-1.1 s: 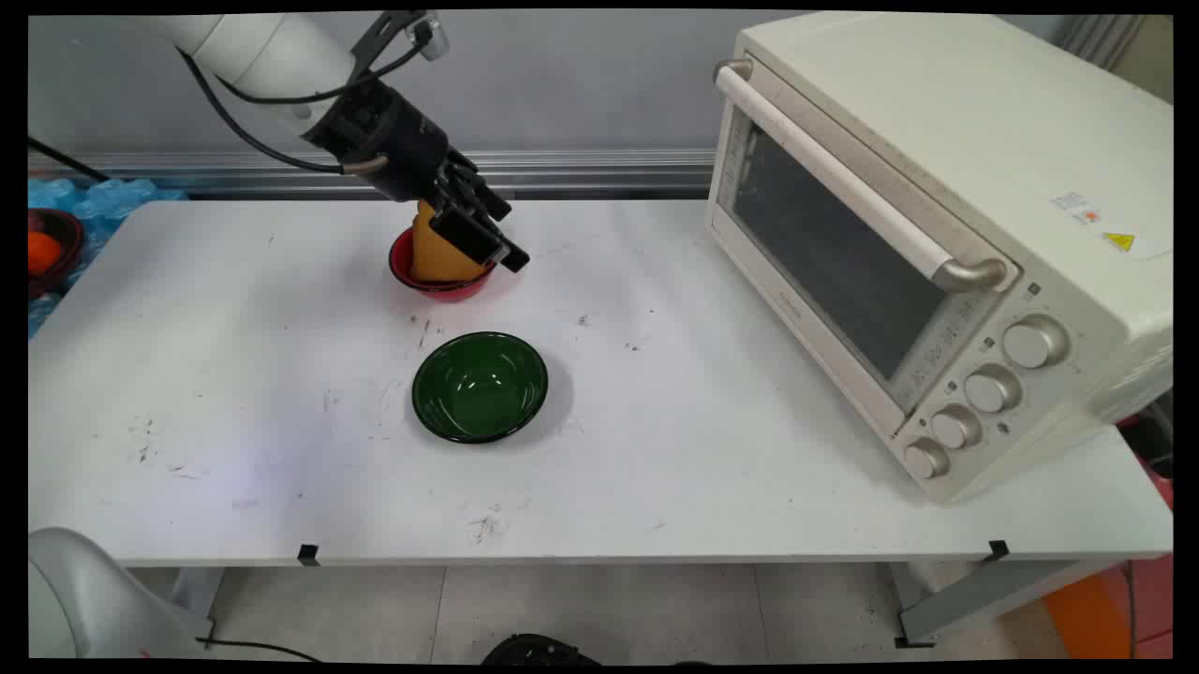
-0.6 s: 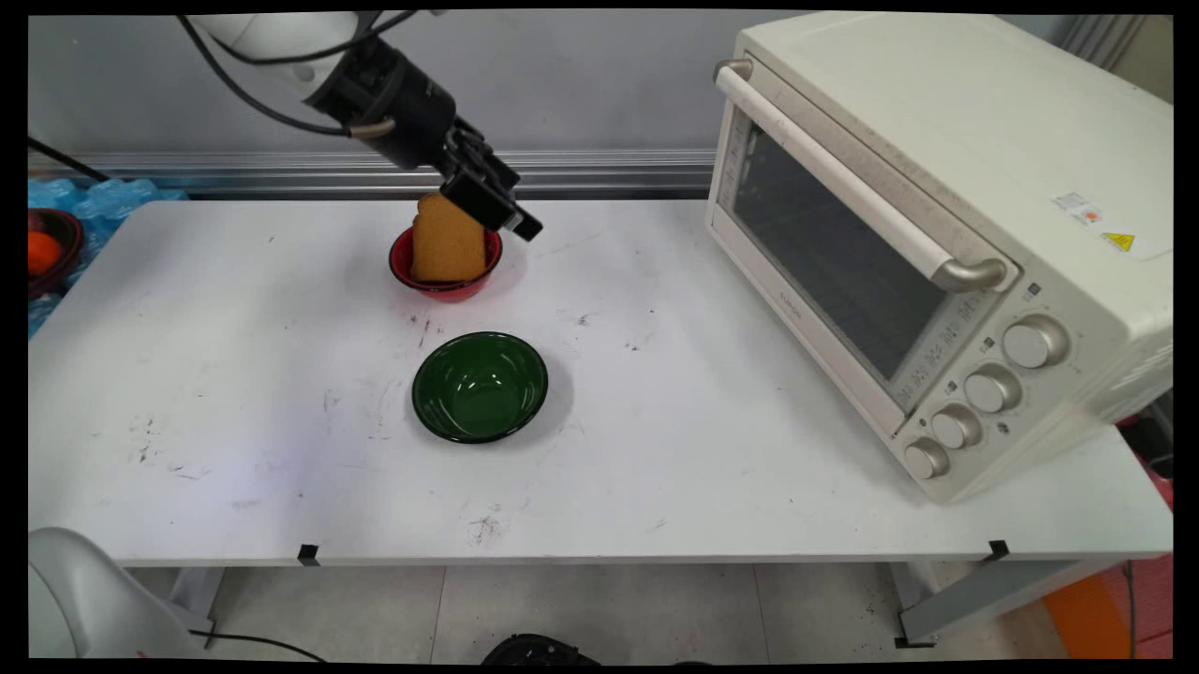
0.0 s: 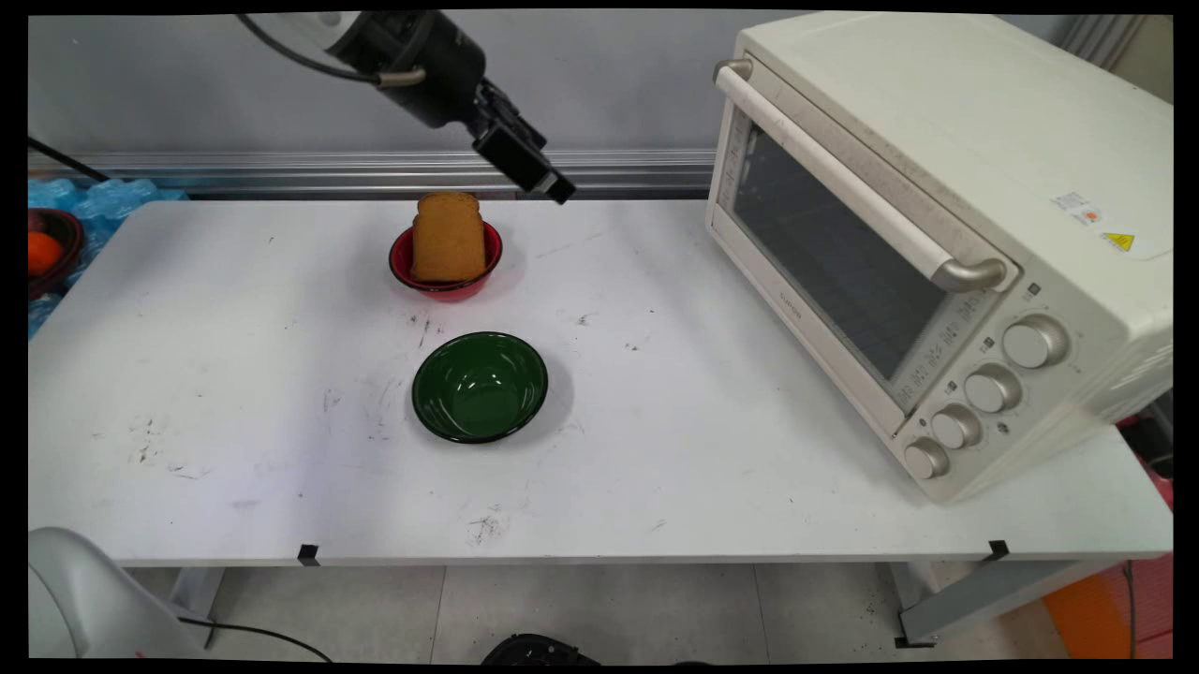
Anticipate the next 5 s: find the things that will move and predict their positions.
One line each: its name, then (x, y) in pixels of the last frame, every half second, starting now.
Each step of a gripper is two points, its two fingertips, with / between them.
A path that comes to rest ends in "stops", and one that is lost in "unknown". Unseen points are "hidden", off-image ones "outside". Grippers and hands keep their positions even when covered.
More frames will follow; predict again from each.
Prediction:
black robot gripper: (566, 195)/(543, 146) (626, 179)/(601, 132) (686, 163)/(658, 118) (745, 149)/(714, 107) (798, 148)/(763, 107) (823, 145)/(797, 114) (844, 141)/(828, 122) (855, 157)/(844, 143) (862, 175)/(855, 164) (849, 187)/(842, 175) (825, 203)/(817, 192)

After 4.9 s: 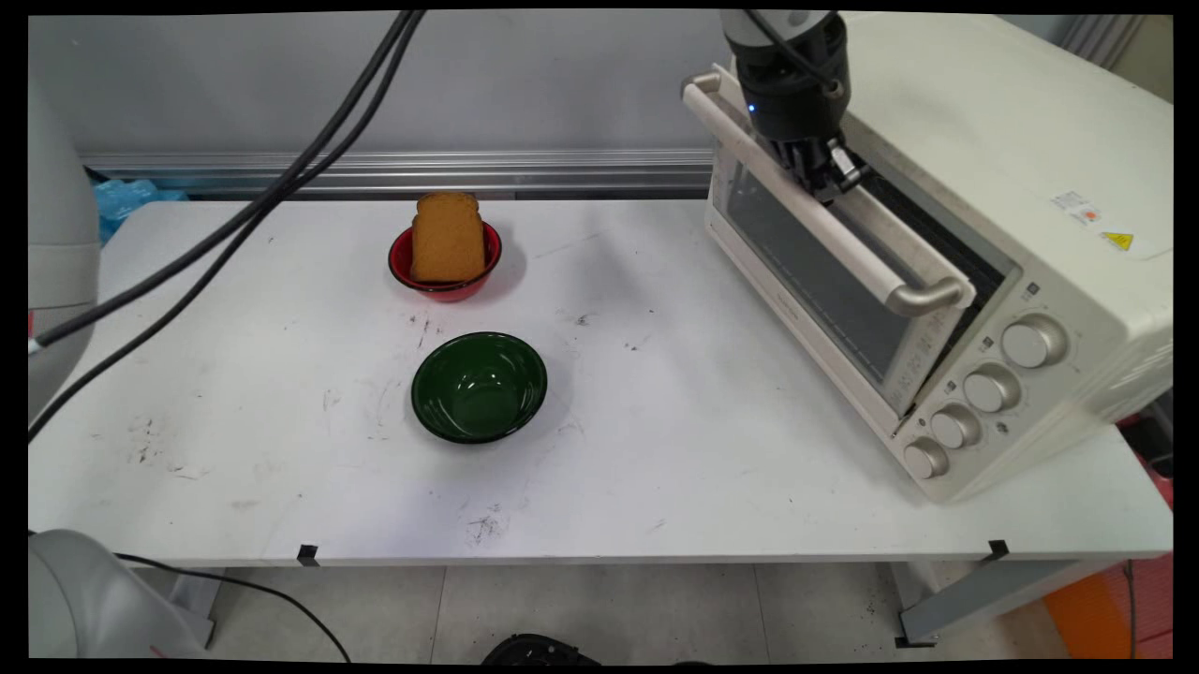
cream toaster oven door: (821, 245) (809, 253) (797, 263) (784, 272) (772, 282) (759, 294) (748, 305) (740, 314) (733, 322) (727, 328) (720, 335)
black robot gripper: (828, 200)/(821, 189) (802, 222)/(794, 210) (776, 242)/(768, 231) (755, 258)/(747, 247) (735, 276)/(728, 265) (714, 296)/(706, 285) (695, 315)/(688, 303) (682, 327)/(674, 316) (670, 337)/(662, 326) (658, 345)/(651, 333) (643, 349)/(636, 338)

